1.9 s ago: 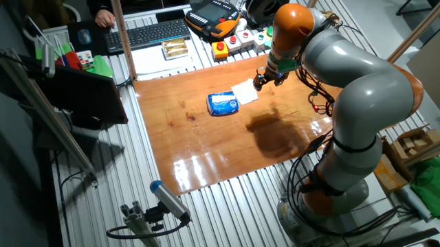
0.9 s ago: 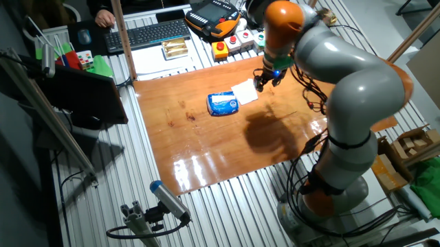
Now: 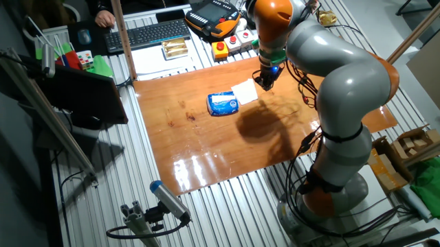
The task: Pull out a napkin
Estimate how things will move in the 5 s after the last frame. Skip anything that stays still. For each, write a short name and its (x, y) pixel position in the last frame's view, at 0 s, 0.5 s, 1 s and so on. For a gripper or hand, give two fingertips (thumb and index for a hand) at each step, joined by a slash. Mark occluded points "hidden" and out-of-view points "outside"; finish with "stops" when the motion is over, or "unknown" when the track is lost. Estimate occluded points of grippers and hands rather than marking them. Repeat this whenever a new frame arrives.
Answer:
gripper: (266, 88)/(266, 88) (266, 88)/(266, 88) (265, 88)/(265, 88) (265, 88)/(265, 88) (261, 87)/(262, 86) (244, 82)/(254, 79) (232, 80)/(244, 77) (221, 82)/(234, 79) (218, 84)/(231, 80) (215, 85)/(228, 82) (216, 88)/(230, 86)

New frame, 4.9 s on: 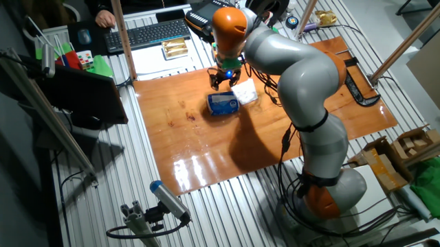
gripper: (216, 88)/(229, 85) (216, 89)/(229, 87) (215, 93)/(228, 90) (214, 95)/(227, 93) (214, 97)/(227, 95) (214, 97)/(227, 95) (214, 97)/(227, 95) (214, 97)/(227, 95) (214, 99)/(227, 96) (213, 102)/(225, 100) (217, 103)/(222, 101)

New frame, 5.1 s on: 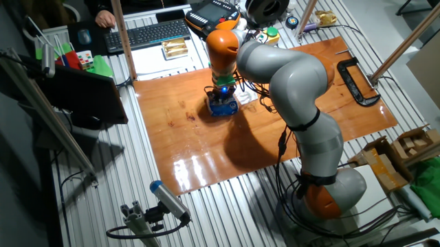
gripper: (218, 103)/(221, 102) (219, 102)/(219, 102) (220, 98)/(220, 98) (222, 94)/(222, 94) (221, 92)/(222, 92) (220, 92)/(224, 91) (220, 92)/(228, 92) (221, 91)/(230, 93) stops

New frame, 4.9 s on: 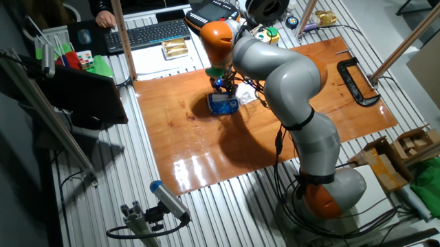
gripper: (220, 92)/(229, 96) (220, 93)/(229, 96) (220, 93)/(229, 96) (223, 94)/(227, 96) (225, 95)/(225, 95) (225, 91)/(225, 91) (227, 87)/(227, 87) (229, 85)/(229, 85) (232, 83)/(232, 83) stops

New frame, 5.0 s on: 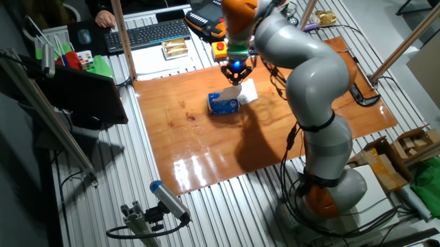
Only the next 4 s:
white napkin: (229, 93) (229, 93) (235, 92) (241, 90) (246, 102) (250, 112) stops
human hand: (115, 21)/(113, 27) (115, 21)/(113, 27) (115, 21)/(113, 27) (115, 21)/(113, 27) (115, 21)/(113, 27) (115, 21)/(113, 27) (124, 20)/(122, 26) (145, 17)/(146, 24) (167, 14)/(170, 21)
gripper: (234, 83)/(234, 83) (234, 83)/(234, 83) (234, 83)/(234, 83) (242, 79)/(242, 79) (251, 78)/(251, 78) (243, 78)/(251, 77) (236, 81)/(240, 81) (239, 83)/(239, 83) (241, 85)/(241, 85)

